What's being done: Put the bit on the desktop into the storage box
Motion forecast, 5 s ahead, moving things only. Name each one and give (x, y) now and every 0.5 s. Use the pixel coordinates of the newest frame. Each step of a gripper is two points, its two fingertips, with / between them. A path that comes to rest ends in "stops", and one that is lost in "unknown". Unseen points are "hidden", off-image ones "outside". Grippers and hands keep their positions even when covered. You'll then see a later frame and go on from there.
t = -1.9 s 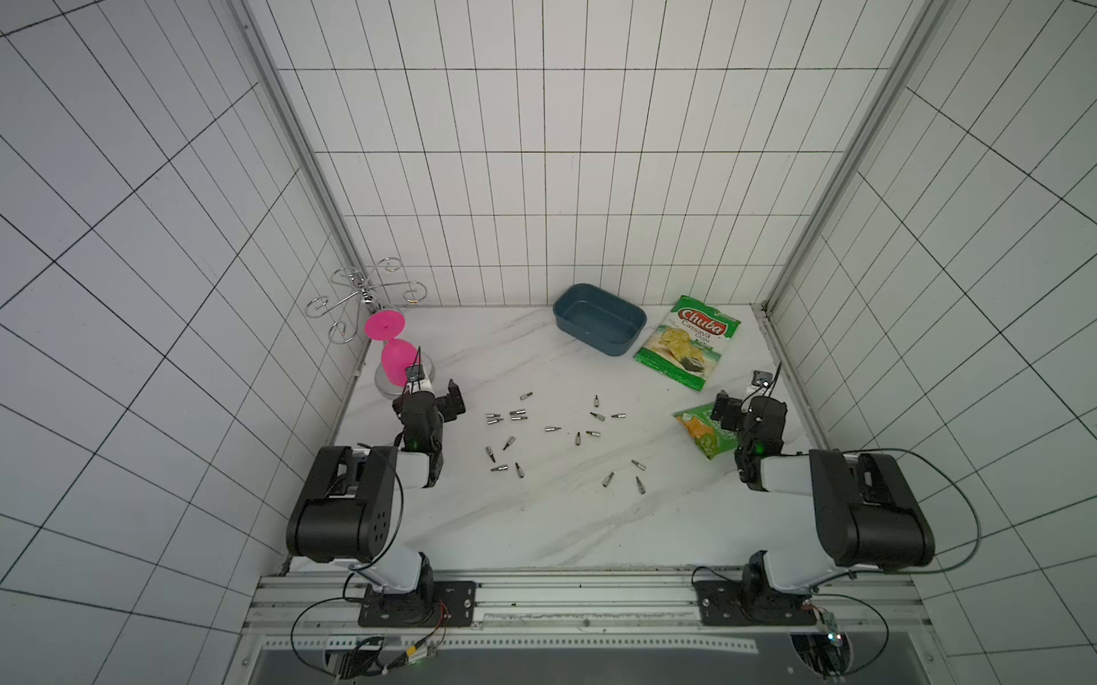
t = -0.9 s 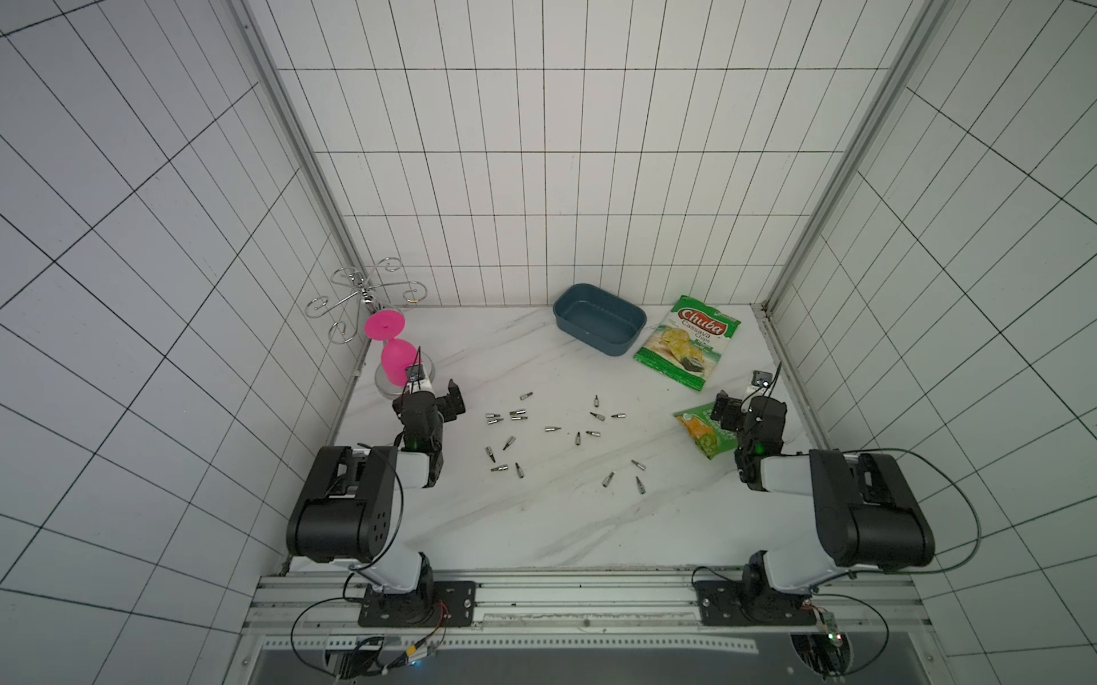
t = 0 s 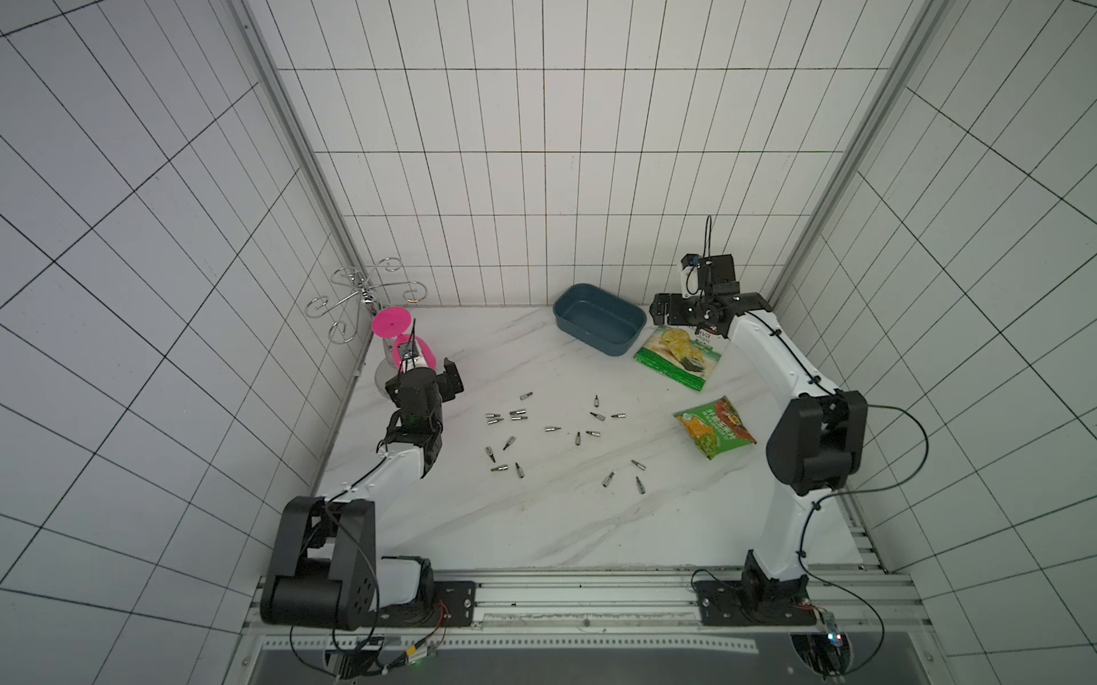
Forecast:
blue storage box: (600, 319) (600, 319) (599, 320) (596, 326) (595, 345) (593, 352) stops
robot's left gripper: (403, 375)/(444, 362) (420, 376)/(462, 365) (440, 385)/(482, 378) (445, 392)/(487, 385) (445, 400)/(487, 393) (448, 408)/(490, 401) (456, 422)/(494, 415) (469, 447)/(498, 440) (476, 450)/(495, 445) (478, 454)/(493, 450) (481, 454)/(489, 452)
robot's right gripper: (651, 310)/(688, 311) (596, 314)/(626, 315) (584, 335)/(610, 338) (577, 347)/(603, 349) (572, 373)/(598, 373) (571, 381)/(598, 381) (574, 373)/(603, 369) (607, 363)/(644, 356) (622, 387)/(660, 379) (628, 397)/(667, 389) (637, 420)/(676, 413)

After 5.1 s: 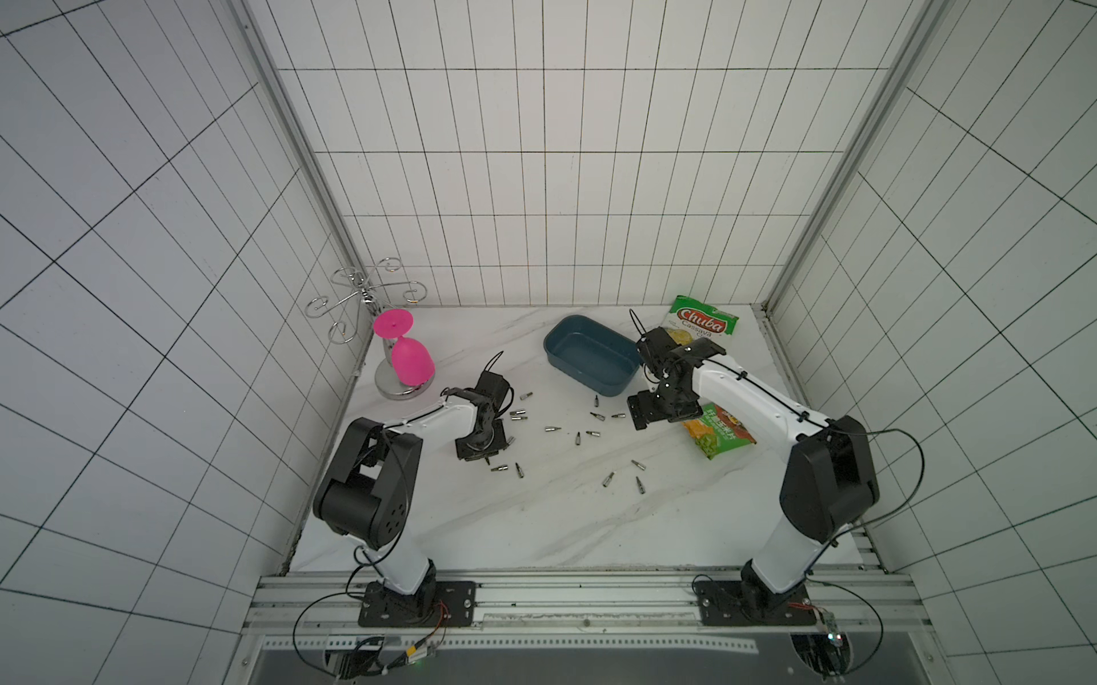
blue storage box: (593, 354) (593, 354) (593, 354) (593, 354) (593, 354) (593, 354) (593, 355) (583, 359) (574, 362) stops
small metal bit: (487, 457) (501, 434) (538, 375) hidden hidden hidden (594, 359) (596, 372) (598, 382) hidden hidden
robot's left gripper: (482, 454)/(488, 452) (484, 449)/(488, 448) (532, 359)/(536, 358) (575, 341)/(578, 340) (586, 336)/(589, 335) (583, 340)/(590, 338) (574, 344)/(590, 339) (552, 349)/(571, 344) (537, 370)/(556, 365) (529, 376)/(550, 372) (512, 375)/(537, 372)
robot's right gripper: (637, 426)/(675, 418) (637, 450)/(675, 442) (643, 459)/(682, 452) (642, 457)/(680, 450) (640, 457)/(678, 450) (638, 458)/(676, 450) (636, 456)/(674, 448) (635, 455)/(674, 448) (634, 456)/(672, 449) (633, 459)/(668, 452) (632, 465)/(655, 459)

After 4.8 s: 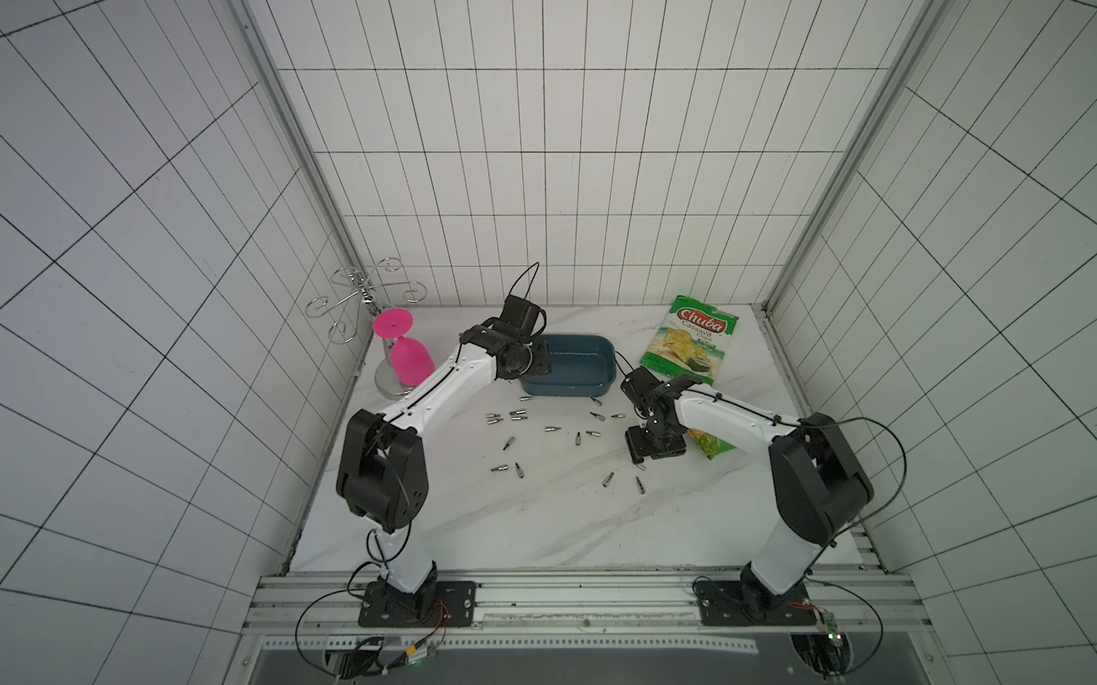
small metal bit: (638, 464) (638, 464) (638, 464) (635, 452) (632, 440) (631, 433) hidden hidden hidden hidden hidden
robot's left gripper: (523, 367)/(547, 363) (499, 411)/(525, 408) (492, 425)/(518, 422) (489, 434)/(515, 430) (485, 446)/(511, 441) (484, 459)/(510, 454) (483, 466)/(508, 462) stops
robot's right gripper: (634, 461)/(661, 456) (631, 466)/(652, 461) (633, 468)/(647, 464) (634, 468)/(640, 467) (636, 469)/(639, 468) (616, 392)/(620, 391) (591, 353)/(595, 352) (587, 355)/(590, 354) (587, 364)/(590, 363) stops

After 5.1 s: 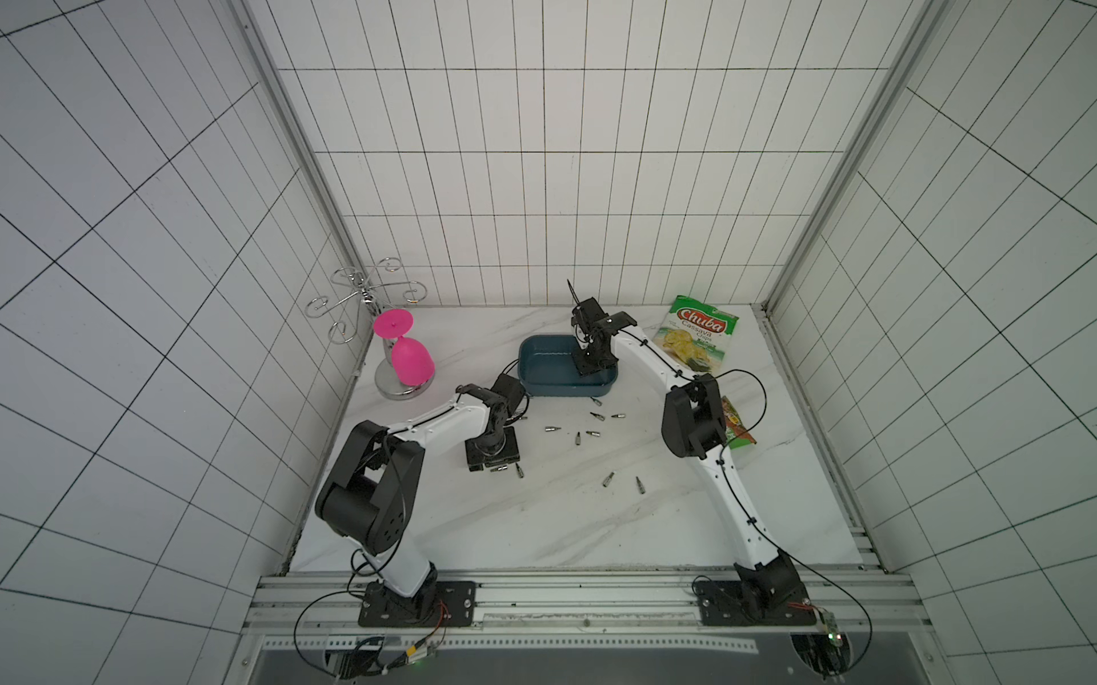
robot's left gripper: (482, 467)/(507, 462) (478, 464)/(503, 458) (480, 470)/(504, 463) (484, 475)/(508, 469) (480, 487)/(504, 481) (486, 489)/(501, 486) (496, 486)/(501, 485) (498, 481)/(502, 480) (515, 418)/(519, 418) (525, 396)/(529, 396) (545, 375)/(549, 375)
robot's right gripper: (581, 370)/(598, 364) (579, 370)/(600, 363) (578, 358)/(603, 349) (582, 351)/(609, 342) (589, 351)/(615, 341) (601, 372)/(631, 361) (614, 421)/(645, 409) (628, 466)/(659, 454) (631, 485)/(654, 477) (632, 490)/(644, 485) (634, 489)/(638, 487)

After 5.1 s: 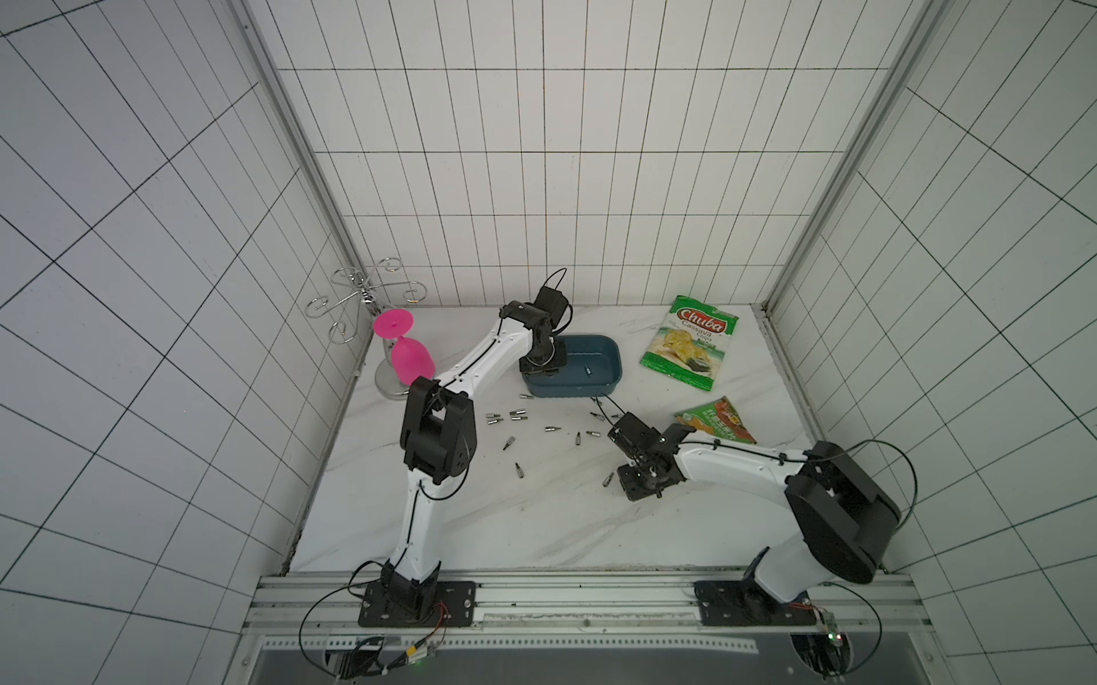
robot's left gripper: (550, 372)/(554, 372) (556, 363)/(559, 362) (556, 364)/(559, 363) (556, 367)/(559, 366) (552, 368)/(560, 366) (542, 351)/(556, 347) (498, 375)/(515, 370) (491, 419)/(508, 414) (491, 430)/(509, 425) (496, 438)/(513, 435) (498, 440)/(514, 437)
robot's right gripper: (634, 489)/(638, 488) (632, 488)/(637, 486) (625, 438)/(630, 437) (631, 370)/(635, 370) (627, 362)/(631, 361) (617, 356)/(621, 355) (590, 347)/(593, 346) (577, 363)/(580, 362) stops

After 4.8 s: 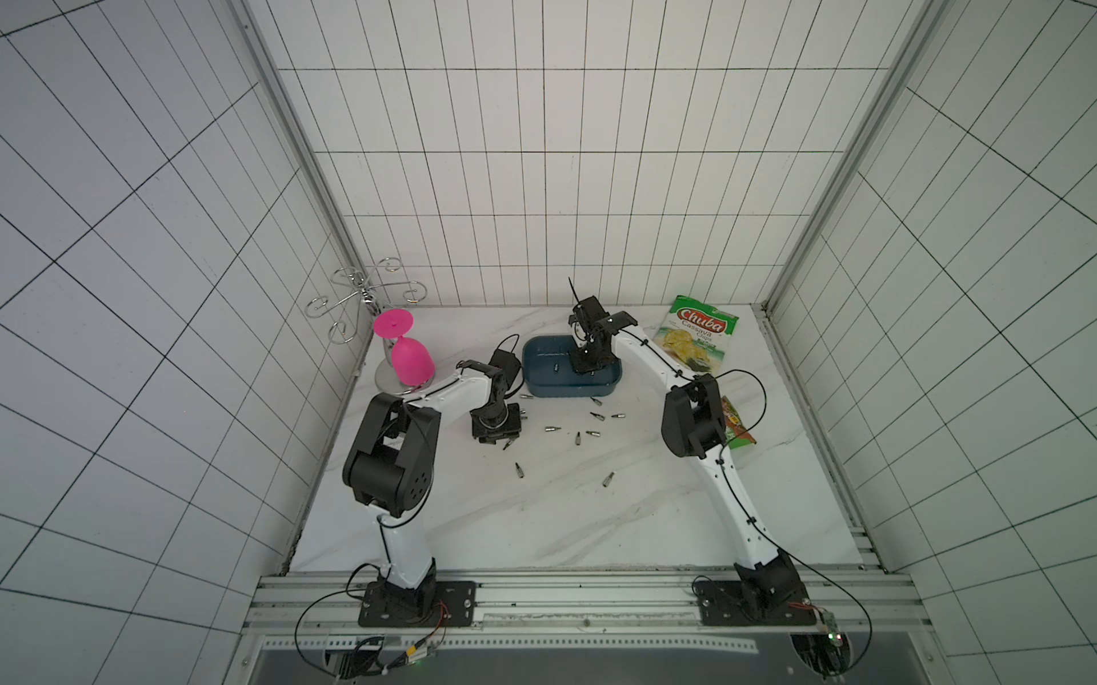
robot's right gripper: (573, 369)/(584, 367) (573, 369)/(588, 364) (574, 369)/(589, 364) (575, 356)/(592, 351) (576, 359)/(593, 354) (576, 355)/(593, 350) (578, 357)/(595, 351) (586, 353)/(608, 346) (598, 392)/(623, 384) (593, 427)/(626, 424) (600, 452)/(630, 457)

